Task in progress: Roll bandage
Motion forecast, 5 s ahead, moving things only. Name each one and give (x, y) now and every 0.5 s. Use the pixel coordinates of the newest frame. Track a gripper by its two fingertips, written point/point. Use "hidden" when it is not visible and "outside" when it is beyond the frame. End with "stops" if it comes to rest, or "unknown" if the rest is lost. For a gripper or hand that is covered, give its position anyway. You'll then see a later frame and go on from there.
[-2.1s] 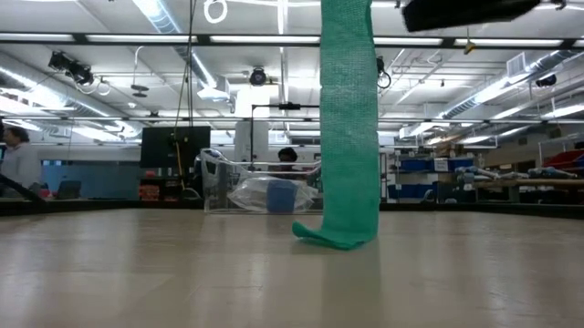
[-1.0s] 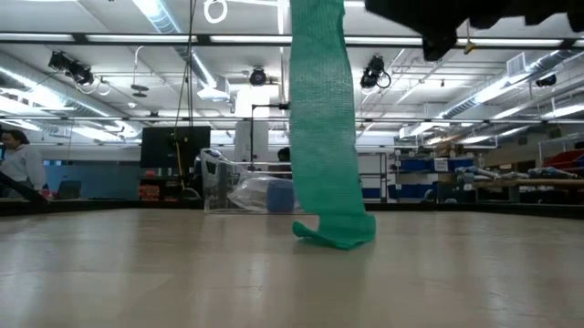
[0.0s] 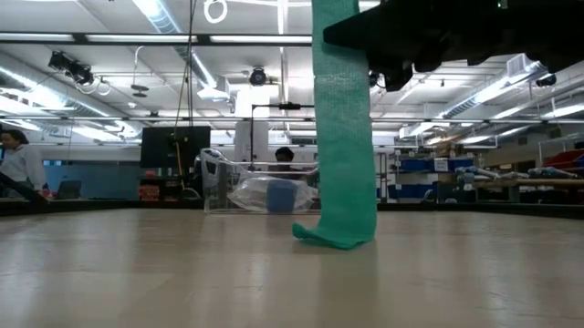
green bandage: (343, 117) (358, 110) (371, 102) (371, 87) (365, 73) (359, 59) (355, 64) (346, 77) (334, 84) (347, 77) (370, 73)
robot's left gripper: outside outside outside outside (338, 48)/(339, 47) (328, 80)/(328, 79) (326, 61)/(327, 61) (330, 9)/(331, 8) outside outside outside
robot's right gripper: (326, 36)/(325, 45) (330, 32)/(330, 32) (351, 13)/(351, 13) outside outside outside outside (413, 18)/(403, 39) (374, 39)/(369, 55) (353, 48)/(350, 57) (375, 60)/(375, 60)

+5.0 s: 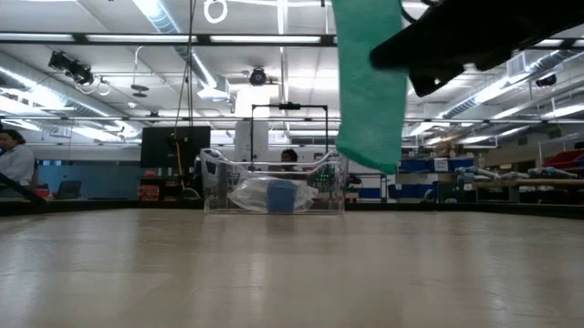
green bandage: (370, 73) (363, 56) (356, 39) (350, 24) (349, 37) (356, 38) (357, 43) (356, 38) (358, 26) (360, 26) (360, 19)
robot's left gripper: outside outside outside (322, 6)/(322, 4) (328, 64)/(329, 63) (342, 50)/(343, 49) (345, 41)/(346, 40) (345, 19)/(346, 18) outside outside outside
robot's right gripper: (375, 60)/(375, 60) (382, 89)/(382, 89) (351, 66)/(351, 66) (361, 12)/(361, 12) outside outside outside (369, 1)/(363, 14) (382, 28)/(378, 46) (364, 65)/(363, 65) (363, 81)/(363, 81)

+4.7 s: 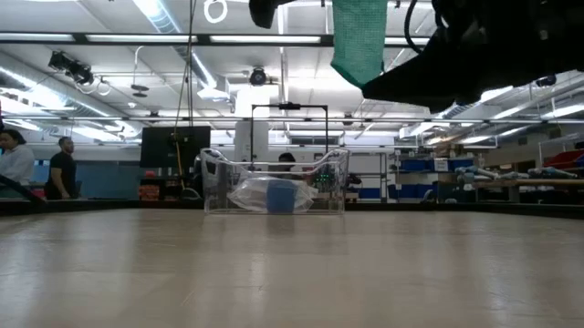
green bandage: (360, 29) (361, 12) (358, 3) (353, 4) (350, 18) (349, 20) (349, 17) (349, 15) hidden hidden hidden
robot's right gripper: (364, 91)/(364, 91) (376, 55)/(376, 55) outside outside outside outside outside (371, 21)/(371, 39) (349, 25)/(349, 28) (371, 15)/(371, 15) outside

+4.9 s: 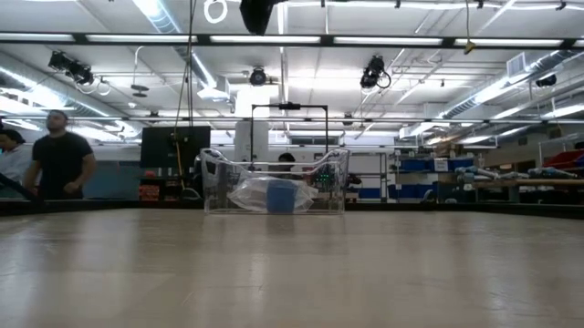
green bandage: hidden hidden hidden (347, 162) (353, 174) (362, 190) (378, 184) (398, 155) (399, 147) (386, 154) (407, 173)
robot's left gripper: outside (347, 66)/(347, 64) (333, 153)/(334, 151) (327, 172)/(329, 169) (326, 178)/(329, 173) (325, 228)/(329, 223) (334, 212)/(339, 206) (368, 161)/(372, 155) (368, 173)/(372, 167) (355, 200)/(376, 167) (317, 225)/(347, 176)
robot's right gripper: outside (365, 32)/(365, 32) (371, 127)/(371, 127) (371, 149)/(370, 149) (379, 153)/(365, 145) (412, 178)/(390, 167) (437, 170)/(413, 153) (450, 167)/(426, 148) (426, 149)/(414, 141) (418, 154)/(418, 154) (432, 175)/(432, 175)

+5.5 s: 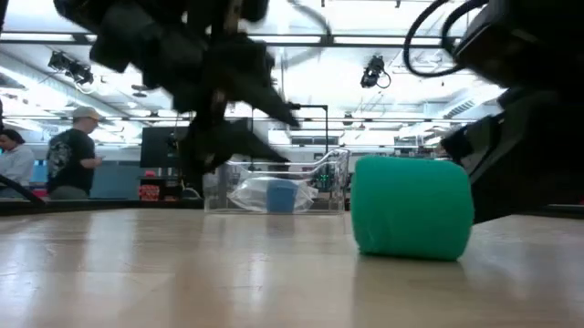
green bandage: (412, 208) (394, 206) (391, 207) (391, 207) (376, 205) stops
robot's left gripper: (286, 163)/(299, 130) (291, 98)/(288, 73) (285, 62)/(286, 39) (254, 81)/(261, 60) (261, 117)/(270, 107) (248, 136)/(256, 129) (252, 139)/(259, 135) (242, 161)/(246, 158) (244, 168)/(243, 170) (244, 168)/(244, 170) (247, 180)/(247, 183)
robot's right gripper: (445, 224)/(445, 224) (391, 224)/(391, 224) (399, 201)/(398, 212) (388, 135)/(388, 146) (325, 95)/(328, 101) (322, 104)/(323, 110) (310, 102)/(312, 106) (296, 124)/(297, 127) (295, 126)/(296, 129) (293, 123)/(293, 126) (290, 120)/(290, 123)

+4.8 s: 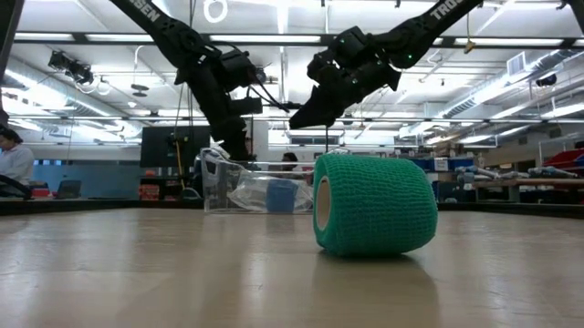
clear bag with blue bandage roll: (274, 195) (274, 195) (273, 191) (271, 139) (283, 122) (290, 117) (297, 106) (305, 94) (299, 55) (279, 53) (288, 50)
robot's left gripper: (249, 166)/(249, 169) (249, 182)/(249, 186) (251, 179)/(251, 179) (256, 102)/(255, 102) (268, 83)/(268, 83) (271, 77)/(271, 77) (280, 67)/(280, 67) (286, 41)/(283, 42) (275, 0)/(276, 1) outside outside
robot's right gripper: (290, 120)/(290, 123) (290, 120)/(290, 123) (295, 122)/(295, 124) (322, 80)/(321, 84) (333, 78)/(331, 82) (334, 82)/(333, 84) (345, 90)/(345, 90) (347, 74)/(347, 74) outside outside outside

